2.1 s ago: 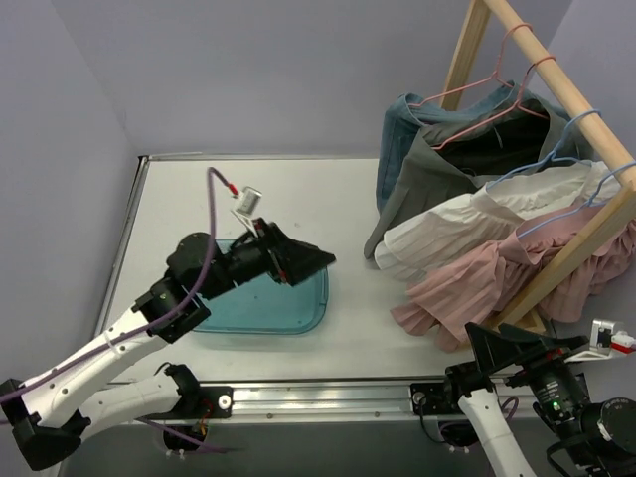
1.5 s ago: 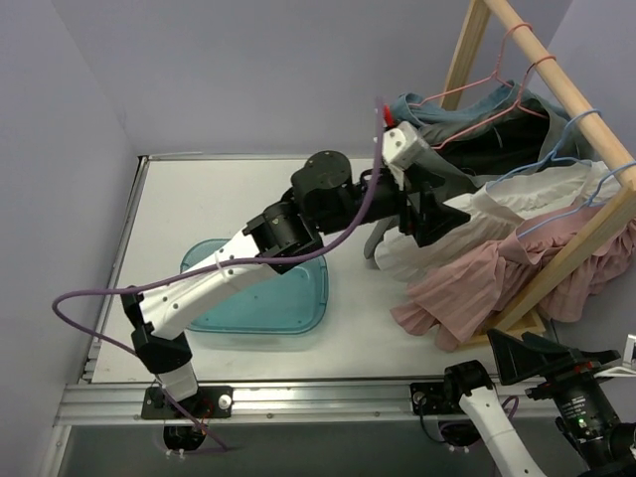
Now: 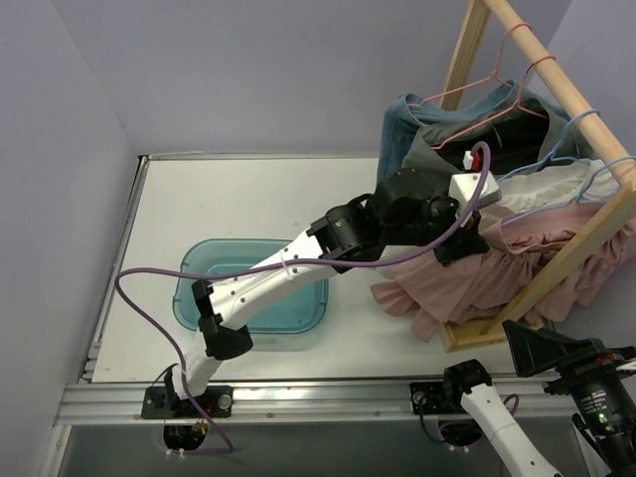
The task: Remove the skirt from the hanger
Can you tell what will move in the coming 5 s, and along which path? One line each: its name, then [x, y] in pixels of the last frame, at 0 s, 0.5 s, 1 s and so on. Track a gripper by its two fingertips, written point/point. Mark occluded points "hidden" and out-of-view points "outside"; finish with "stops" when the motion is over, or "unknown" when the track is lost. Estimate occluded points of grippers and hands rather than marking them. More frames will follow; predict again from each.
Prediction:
pink ruffled skirt: [507, 266] [492, 251] [423, 276] [383, 293] [382, 294] [380, 300] [387, 295] [382, 285] [345, 284] [349, 321] [293, 294]
white ruffled skirt: [502, 212] [492, 214] [492, 219] [487, 224] stops
blue wire hanger: [568, 209] [545, 194] [470, 213] [442, 230] [442, 231] [445, 236] [452, 235] [450, 233] [434, 228] [409, 212] [402, 187]
robot's left gripper: [487, 244]/[487, 246] [465, 234]/[466, 236] [390, 259]/[391, 260] [367, 272]/[368, 273] [368, 275]/[369, 277] [373, 278]/[374, 280] [373, 261]/[387, 275] [330, 285]/[330, 285] [249, 237]/[249, 237] [271, 266]/[271, 266] [300, 260]/[300, 260]
robot's right gripper: [509, 319]/[538, 324] [508, 314]/[539, 318] [462, 252]/[500, 251] [456, 219]/[488, 214] [432, 213]/[458, 210] [427, 212]/[441, 211] [437, 210]/[440, 210] [445, 204]/[447, 204] [455, 203]/[457, 203] [445, 186]/[447, 187] [452, 129]/[453, 129]

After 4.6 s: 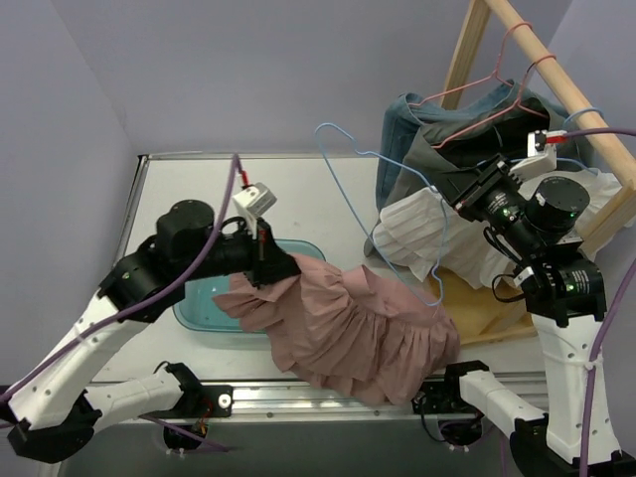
pink ruffled skirt: [343, 326] [275, 283] [231, 259] [253, 284] [266, 298] stops
blue wire hanger: [390, 207] [407, 179] [418, 162] [413, 185] [408, 221] [406, 268] [405, 280] [408, 272] [417, 256] [444, 252] [474, 225]
robot's left gripper: [302, 267]/[302, 267] [273, 224]/[273, 224] [225, 180]/[225, 180] [271, 261]/[271, 261] [250, 273]/[278, 277] [274, 191]/[298, 210] [321, 235]/[329, 259] [333, 252]/[342, 276] [336, 253]/[342, 264] [365, 231]/[371, 246] [392, 194]/[402, 207]
robot's right gripper: [434, 174]/[436, 175] [465, 119]/[466, 120] [473, 130]/[474, 130] [470, 144]/[471, 144] [445, 175]/[447, 176] [413, 235]/[414, 235] [406, 236]/[408, 235] [407, 223]/[408, 223] [397, 223]/[428, 214] [483, 201]/[504, 180] [576, 177]/[584, 168]

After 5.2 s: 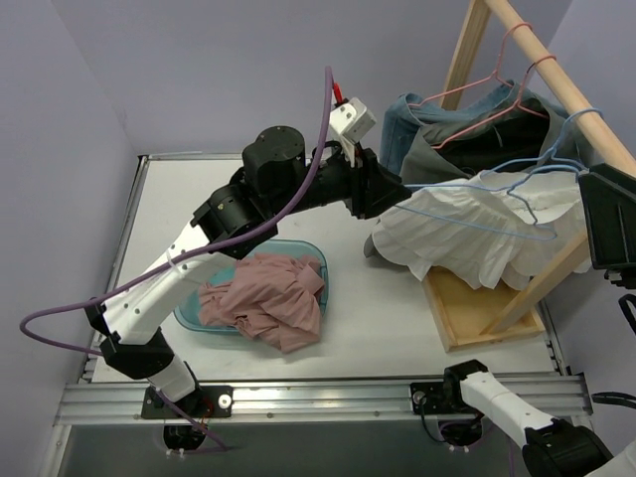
white ruffled skirt: [487, 226] [487, 226] [487, 226] [487, 226] [487, 226] [487, 226] [488, 226] [492, 228] [497, 231] [501, 225] [499, 208]
blue wire hanger: [485, 204] [501, 177] [539, 177] [559, 201] [554, 222] [545, 225] [547, 225] [549, 226] [550, 225] [551, 229] [558, 232]
blue wire hanger: [539, 171] [539, 171] [539, 171] [539, 171] [539, 171] [539, 171] [539, 171] [543, 172] [549, 174] [552, 171] [549, 141]
robot's left gripper: [400, 180]/[412, 192] [411, 160]/[423, 168] [455, 154]/[467, 161] [480, 190]/[492, 198] [459, 215]/[475, 229] [433, 187]/[446, 213] [433, 180]/[440, 209] [444, 197]/[449, 221] [466, 209]/[469, 221] [465, 216]/[465, 216] [467, 184]/[467, 185]
robot's right gripper: [591, 173]/[598, 165] [612, 165]/[618, 158] [624, 166]/[628, 159] [626, 170]/[631, 165] [612, 172]/[626, 165] [582, 171]/[604, 168] [580, 172]/[602, 168] [583, 176]/[604, 171] [581, 178]/[604, 173] [559, 177]/[588, 176] [566, 172]/[597, 178]

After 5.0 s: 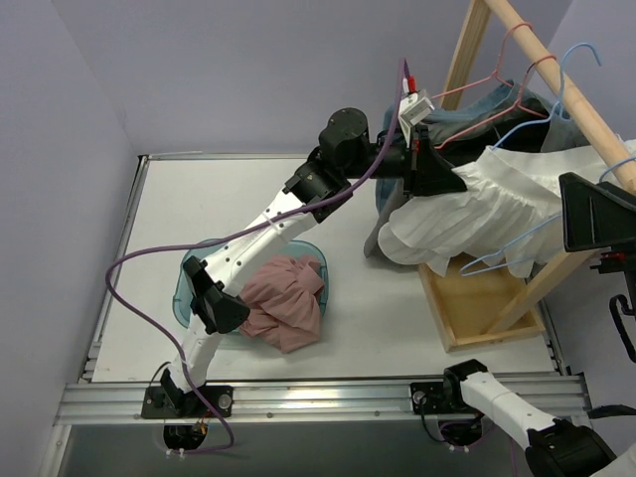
white ruffled skirt: [499, 207] [472, 228] [410, 250] [370, 263] [360, 276] [356, 278] [358, 287] [375, 275] [372, 269] [378, 263] [383, 278]
blue wire hanger: [558, 233] [552, 235] [564, 244] [566, 249] [566, 244] [561, 238] [556, 234] [556, 233] [555, 229] stops
blue wire hanger: [549, 139] [525, 155] [460, 174] [422, 192] [419, 206] [417, 211] [415, 219] [429, 219] [433, 220] [442, 219] [437, 216]
robot's left gripper: [468, 183]/[468, 184] [435, 197]/[435, 197] [382, 213]/[382, 214] [338, 236]/[338, 237] [346, 246]/[346, 247] [348, 250]/[348, 250] [331, 253]/[339, 264] [307, 282]/[307, 282] [269, 239]/[269, 239] [252, 243]/[252, 243] [302, 262]/[302, 262]
robot's right gripper: [569, 173]/[599, 179] [546, 171]/[579, 177] [464, 169]/[492, 171] [418, 171]/[437, 173] [408, 169]/[423, 171] [407, 185]/[408, 185] [410, 191]/[412, 191] [435, 186]/[438, 187] [448, 196]/[451, 196] [487, 192]/[491, 193] [451, 176]/[454, 177]

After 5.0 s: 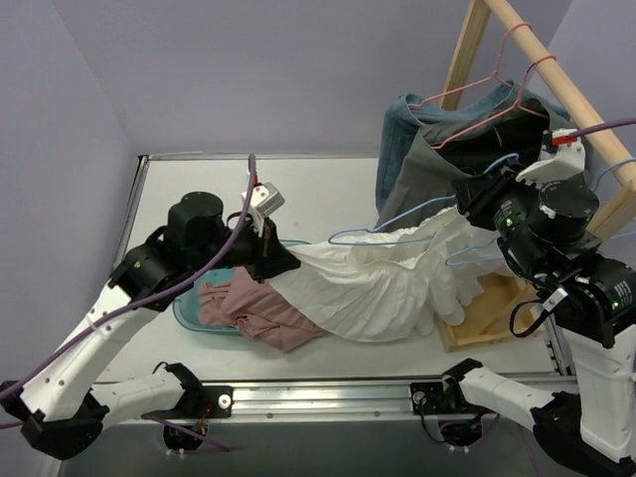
pink ruffled skirt: [268, 300] [268, 300] hidden hidden [268, 300] [268, 300] [268, 300] [273, 294] [290, 271] [296, 256] [294, 267]
white ruffled skirt: [386, 278] [348, 282] [268, 286] [229, 291] [245, 299] [244, 303] [242, 302] [239, 303] [253, 288] [257, 267] [251, 273]
blue wire hanger: [437, 217] [425, 211] [440, 213] [452, 214] [460, 222] [467, 235] [473, 240] [480, 246] [483, 248] [481, 249] [476, 254]
robot's left gripper: [300, 262]/[300, 262] [273, 210]/[273, 210] [141, 148]/[141, 148] [242, 205]/[242, 205] [271, 277]/[271, 277] [259, 282]/[286, 288] [267, 296]/[300, 303] [269, 302]/[270, 302] [271, 233]/[271, 233] [256, 204]/[256, 204] [263, 231]/[263, 231]
robot's right gripper: [457, 179]/[460, 180] [438, 133]/[439, 134] [459, 145]/[459, 145] [467, 150]/[467, 150] [479, 158]/[479, 158] [482, 168]/[482, 168] [487, 174]/[487, 174] [506, 182]/[506, 182] stops

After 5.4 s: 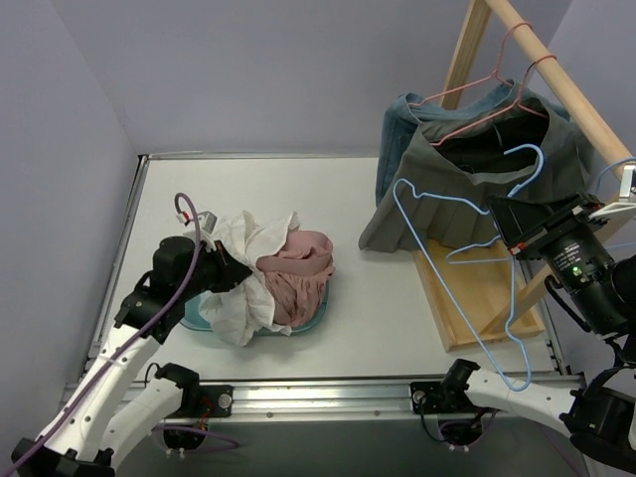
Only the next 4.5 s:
blue wire hanger: [472, 258] [466, 256] [428, 247] [401, 233] [388, 228] [386, 221] [386, 218] [386, 205] [396, 196] [469, 191]
robot's left gripper: [249, 270]/[249, 270] [235, 298]/[248, 291] [217, 266]/[235, 259] [259, 227]/[287, 237] [322, 220]/[349, 249] [349, 253]/[374, 290] [349, 254]/[377, 287] [350, 258]/[350, 259] [310, 243]/[310, 243] [410, 232]/[410, 233]
robot's right gripper: [488, 195]/[488, 195] [478, 194]/[478, 194] [429, 192]/[429, 192] [406, 184]/[406, 184] [395, 185]/[395, 185] [399, 181]/[399, 181] [397, 174]/[397, 174] [377, 169]/[414, 181] [429, 173]/[457, 181] [540, 143]/[539, 143]

